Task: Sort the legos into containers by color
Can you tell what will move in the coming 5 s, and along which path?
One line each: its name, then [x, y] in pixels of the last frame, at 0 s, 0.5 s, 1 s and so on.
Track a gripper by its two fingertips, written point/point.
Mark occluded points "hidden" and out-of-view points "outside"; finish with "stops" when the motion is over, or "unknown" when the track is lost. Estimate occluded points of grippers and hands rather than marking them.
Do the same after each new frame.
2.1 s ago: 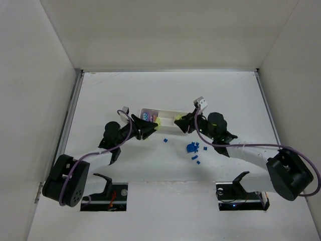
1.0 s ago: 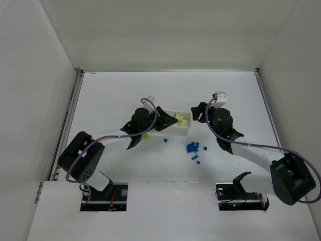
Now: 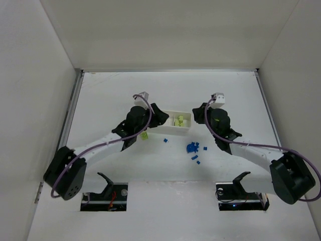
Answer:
lime green lego brick: [144, 137] [144, 137] hidden hidden hidden [144, 144] [146, 143] [162, 127] [176, 118] [182, 119] [182, 120]
lime green sloped lego: [144, 134] [144, 134] hidden hidden hidden [142, 141] [143, 139] [144, 137] [152, 131] [166, 121] [176, 119]
robot's left gripper: [161, 116]/[168, 115] [135, 129]/[140, 126] [131, 134]/[135, 132] [131, 135]/[137, 132] [135, 137]/[141, 134] [138, 137]/[143, 135] [139, 137]/[141, 136] [138, 135]/[141, 134] [145, 131]/[147, 130] [162, 118]/[165, 118] [173, 115]/[176, 115]
robot's right gripper: [193, 109]/[195, 109] [146, 142]/[156, 135] [140, 140]/[150, 135] [143, 137]/[148, 135] [145, 142]/[149, 139] [143, 146]/[148, 144] [145, 148]/[149, 145] [156, 136]/[160, 134] [179, 120]/[184, 119] [186, 114]/[193, 114] [194, 118]/[200, 118]

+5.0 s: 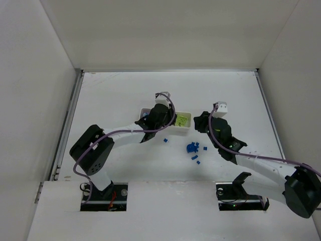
lime green sloped lego: [176, 119] [183, 119] [186, 119] stops
robot's left gripper: [173, 115]/[176, 115] [176, 117]/[179, 117] [175, 117]/[184, 119] [168, 116]/[171, 117] [160, 138]/[167, 140] [162, 139]/[168, 141] [165, 139]/[168, 139] [163, 122]/[166, 122] [163, 118]/[169, 118] [159, 116]/[168, 117] [155, 120]/[164, 121]
robot's right gripper: [194, 117]/[200, 118] [195, 116]/[201, 116] [193, 117]/[202, 117] [196, 119]/[198, 119] [191, 126]/[197, 127] [191, 142]/[199, 142] [189, 148]/[199, 148] [187, 149]/[198, 149] [188, 150]/[196, 149] [186, 148]/[196, 147] [186, 147]/[194, 146]

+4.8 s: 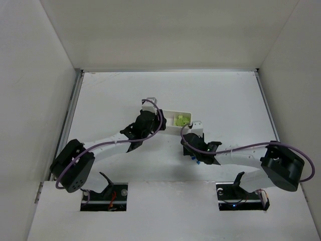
robot's left gripper: [156, 119]/[166, 120] [154, 120]/[163, 121] [151, 125]/[160, 125] [154, 137]/[160, 138] [174, 152]/[181, 154] [189, 152]/[195, 156] [189, 148]/[194, 151] [192, 149]/[193, 150] [181, 132]/[183, 133] [164, 118]/[166, 118] [161, 117]/[166, 117]
robot's right gripper: [185, 147]/[195, 146] [187, 146]/[193, 145] [179, 135]/[185, 134] [163, 117]/[169, 117] [173, 113]/[176, 112] [191, 128]/[197, 128] [194, 131]/[201, 133] [194, 132]/[200, 133] [194, 134]/[200, 135] [195, 137]/[200, 138] [190, 137]/[196, 138]

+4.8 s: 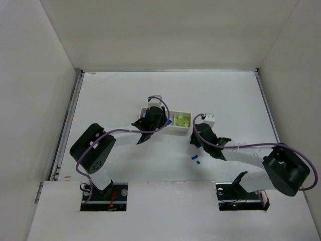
robot's left gripper: [161, 117]/[166, 118] [159, 120]/[165, 120] [155, 124]/[161, 124] [154, 133]/[159, 134] [168, 151]/[173, 153] [185, 157]/[190, 160] [190, 157]/[194, 160] [191, 155]/[195, 158] [194, 157]/[195, 158] [180, 141]/[183, 142] [165, 117]/[168, 117]
robot's right gripper: [191, 137]/[198, 137] [190, 139]/[194, 139] [189, 140]/[192, 140] [170, 122]/[173, 122] [165, 114]/[172, 113] [178, 116]/[180, 116] [189, 121]/[196, 121] [189, 121]/[196, 122] [190, 121]/[197, 122] [194, 119]/[200, 121] [194, 120]/[200, 121]

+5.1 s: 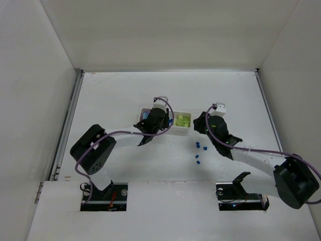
small blue lego: [197, 144] [197, 144] hidden hidden hidden hidden hidden hidden [173, 118] stops
robot's left gripper: [164, 117]/[169, 118] [167, 124]/[173, 125] [169, 139]/[175, 141] [165, 135]/[171, 137] [154, 129]/[161, 130] [145, 127]/[152, 128] [144, 128]/[151, 128] [165, 140]/[171, 143] [191, 151]/[196, 156] [198, 153]/[201, 156] [198, 154]/[200, 156]
robot's right gripper: [194, 120]/[200, 121] [194, 124]/[198, 125] [191, 135]/[199, 136] [196, 141]/[202, 142] [195, 141]/[198, 142] [189, 140]/[192, 141] [167, 114]/[170, 114] [178, 113]/[182, 114] [199, 128]/[204, 129] [210, 132]/[215, 134] [209, 133]/[213, 135]

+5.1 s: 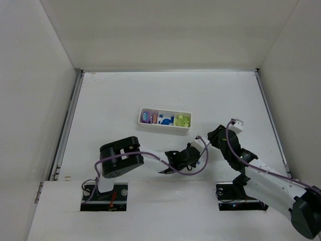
robot's left gripper: [198, 154]/[200, 156] [184, 145]/[186, 146] [163, 129]/[166, 129] [163, 130]/[165, 130] [162, 129]/[164, 130] [162, 129]/[165, 130] [161, 129]/[163, 129] [164, 118]/[167, 118] [156, 113]/[162, 113] [149, 134]/[155, 134] [169, 142]/[175, 144]
robot's right gripper: [209, 133]/[213, 136] [205, 139]/[207, 140] [189, 151]/[197, 150] [192, 161]/[198, 159] [193, 162]/[199, 161] [194, 164]/[197, 164] [193, 161]/[194, 161] [183, 152]/[184, 152] [177, 132]/[179, 132] [165, 116]/[168, 116] [169, 111]/[172, 110]

